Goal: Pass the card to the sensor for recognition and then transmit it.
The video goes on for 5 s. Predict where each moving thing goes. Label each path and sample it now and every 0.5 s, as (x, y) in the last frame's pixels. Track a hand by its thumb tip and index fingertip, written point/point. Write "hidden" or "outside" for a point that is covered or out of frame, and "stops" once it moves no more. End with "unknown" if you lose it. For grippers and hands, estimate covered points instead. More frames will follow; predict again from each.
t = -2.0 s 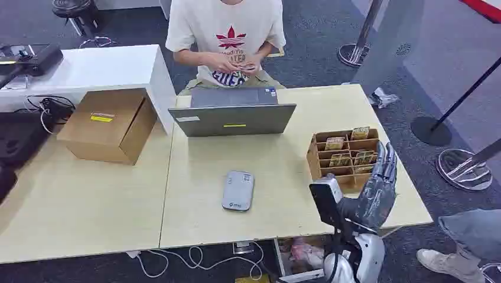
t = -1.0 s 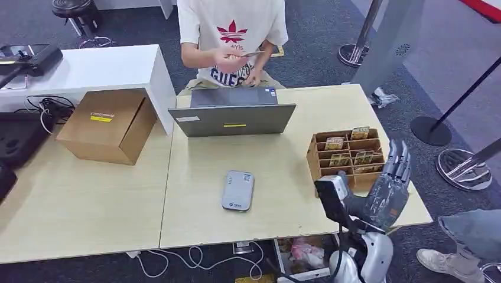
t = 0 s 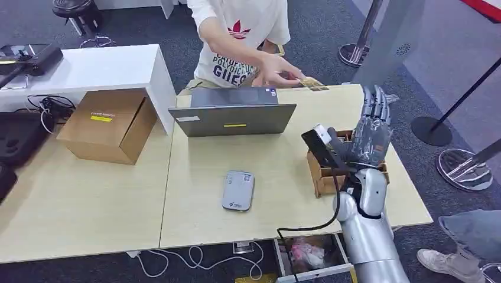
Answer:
yellow printed card: (313, 84) (320, 95) (323, 97) (324, 98) (326, 98) (324, 93) (314, 102) (304, 111) (295, 123) (289, 127) (282, 126)
robot hand: (331, 129)/(366, 88) (319, 118)/(347, 73) (321, 108)/(339, 72) (328, 101)/(329, 94) (329, 100)/(331, 93) (328, 95)/(329, 88) (321, 104)/(323, 96) (313, 113)/(316, 106) (305, 124)/(308, 116) (298, 127)/(301, 120) (291, 127)/(294, 119)
human hand on the left: (298, 83)/(305, 78) (305, 93)/(311, 88) (307, 95)/(313, 91) (312, 102)/(314, 97) (305, 95)/(311, 87) (249, 69)/(253, 73) (242, 72)/(243, 78) (237, 75)/(235, 82) (237, 77)/(235, 84) (233, 77)/(232, 85) (232, 76)/(232, 85)
human hand on the right: (256, 81)/(253, 87) (256, 81)/(253, 87) (256, 81)/(253, 87) (256, 81)/(253, 87) (257, 81)/(254, 87) (250, 81)/(245, 87) (244, 77)/(239, 85) (240, 75)/(235, 83) (239, 76)/(235, 84) (235, 75)/(233, 83) (234, 75)/(233, 83)

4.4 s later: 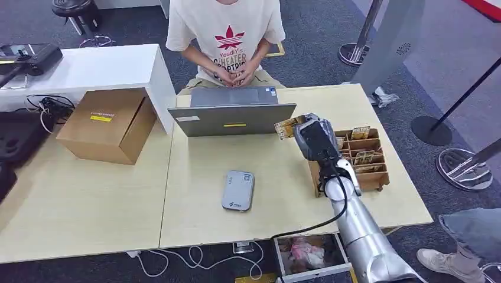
yellow printed card: (290, 127) (284, 126) (277, 126) (270, 128) (260, 135) (251, 141) (235, 152) (231, 173) (240, 174) (249, 176) (257, 176)
robot hand: (299, 127)/(302, 120) (292, 127)/(295, 119) (285, 127)/(288, 119) (277, 129)/(280, 121) (268, 134)/(271, 127) (258, 140)/(261, 133) (243, 152)/(247, 145) (239, 171)/(243, 164) (247, 173)/(251, 166) (256, 175)/(258, 168) (263, 176)/(265, 168)

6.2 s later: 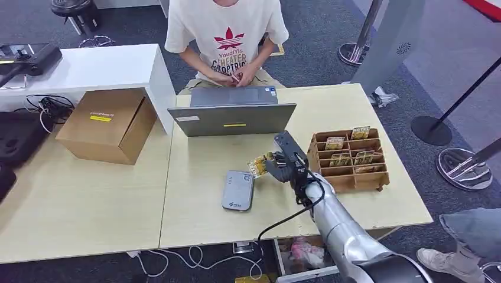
yellow printed card: (262, 165) (259, 172) (257, 178) (257, 176) (255, 161) (250, 137) (248, 128) (250, 117) (260, 113) (308, 88) (332, 79)
robot hand: (267, 163)/(272, 156) (264, 170)/(269, 162) (262, 176)/(267, 168) (262, 174)/(267, 166) (261, 158)/(265, 151) (258, 135)/(262, 127) (256, 127)/(260, 118) (259, 116)/(263, 108) (268, 113)/(273, 103) (319, 93)/(323, 81) (339, 83)/(345, 72)
human hand on the left: (233, 78)/(235, 85) (235, 77)/(233, 85) (234, 77)/(232, 86) (236, 76)/(235, 85) (237, 75)/(236, 84) (236, 74)/(234, 84) (235, 76)/(233, 85) (233, 77)/(232, 85) (232, 75)/(234, 84) (225, 70)/(235, 82) (224, 69)/(233, 81)
human hand on the right: (236, 74)/(237, 85) (237, 74)/(235, 85) (237, 74)/(234, 84) (238, 74)/(239, 85) (239, 74)/(239, 85) (238, 72)/(235, 84) (235, 72)/(233, 83) (236, 73)/(234, 83) (239, 65)/(238, 78) (250, 59)/(251, 69) (303, 80)/(311, 71)

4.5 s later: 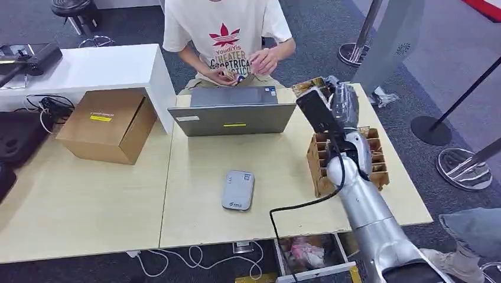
yellow printed card: (308, 88) (332, 79) (347, 78) (314, 78) (271, 76) (228, 74) (226, 78) (225, 81) hidden hidden hidden
stack of yellow cards: (229, 75) (227, 74) (227, 74) (227, 74) (227, 74) (227, 75) (226, 79) (223, 82) (218, 83) (221, 82) (223, 78)
robot hand: (319, 93)/(323, 81) (339, 83)/(345, 72) (354, 84)/(360, 72) (352, 88)/(360, 70) (346, 92)/(358, 67) (341, 96)/(355, 64) (331, 106)/(347, 71) (323, 115)/(341, 78) (318, 123)/(341, 84) (312, 134)/(330, 99) (312, 134)/(328, 99)
human hand on the left: (225, 70)/(235, 82) (224, 69)/(233, 81) (223, 69)/(233, 80) (223, 69)/(232, 80) (223, 70)/(231, 81) (222, 71)/(231, 82) (223, 74)/(227, 85) (223, 77)/(223, 86) (222, 79)/(217, 88) (225, 79)/(220, 88) (225, 73)/(225, 84)
human hand on the right: (250, 59)/(251, 69) (303, 80)/(311, 71) (330, 78)/(333, 88) (306, 75)/(306, 88) (270, 73)/(269, 84) (235, 71)/(232, 81) (229, 56)/(225, 63) (227, 40)/(224, 42) (229, 24)/(232, 15) (243, 18)/(231, 22) (228, 70)/(224, 81)

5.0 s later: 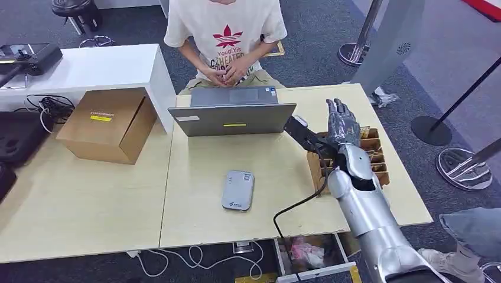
yellow printed card: hidden hidden (225, 75) (160, 56) (109, 43) (113, 56) (121, 45) (174, 43) (236, 74) (270, 86) (290, 92)
stack of yellow cards: (223, 78) (225, 77) (225, 75) (160, 56) (109, 44) (112, 58) stops
robot hand: (312, 134)/(328, 99) (325, 142)/(348, 112) (337, 150)/(363, 123) (337, 151)/(358, 126) (337, 151)/(353, 129) (337, 152)/(349, 132) (337, 152)/(347, 137) (337, 151)/(345, 139) (337, 150)/(344, 138) (336, 144)/(348, 124) (332, 141)/(346, 116)
human hand on the left: (225, 73)/(225, 84) (223, 75)/(225, 86) (222, 68)/(220, 81) (167, 52)/(153, 59) (122, 40)/(100, 44) (122, 46)/(104, 54) (126, 40)/(114, 39) (173, 45)/(167, 40) (227, 72)/(225, 79) (230, 73)/(228, 80) (223, 74)/(222, 82)
human hand on the right: (228, 70)/(224, 81) (231, 69)/(228, 81) (230, 68)/(228, 80) (227, 64)/(223, 76) (224, 61)/(219, 74) (226, 62)/(220, 75) (226, 60)/(218, 73) (229, 63)/(225, 74) (241, 68)/(241, 77) (270, 81)/(278, 86) (290, 84)/(299, 90)

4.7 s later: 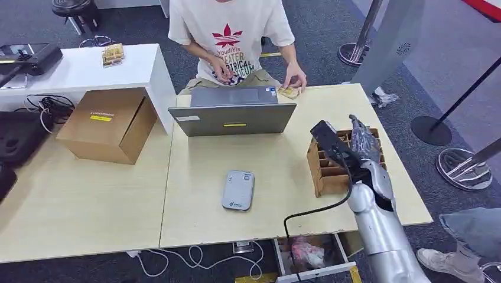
robot hand: (336, 140)/(351, 116) (329, 141)/(344, 116) (322, 139)/(336, 111) (317, 138)/(330, 107) (319, 142)/(332, 111) (327, 147)/(345, 117) (331, 150)/(350, 123) (331, 153)/(348, 128) (332, 157)/(346, 133) stops
human hand on the left: (229, 73)/(227, 80) (219, 75)/(219, 83) (214, 36)/(207, 37) (208, 3)/(196, 0) (199, 2)/(191, 0) (199, 5)/(189, 0) (182, 16)/(168, 12) (153, 34)/(135, 33) (124, 51)/(102, 53) (181, 7)/(175, 12) (218, 17)/(222, 7)
human hand on the right: (285, 87)/(298, 91) (294, 83)/(299, 89) (300, 90)/(305, 94) (305, 96)/(310, 99) stops

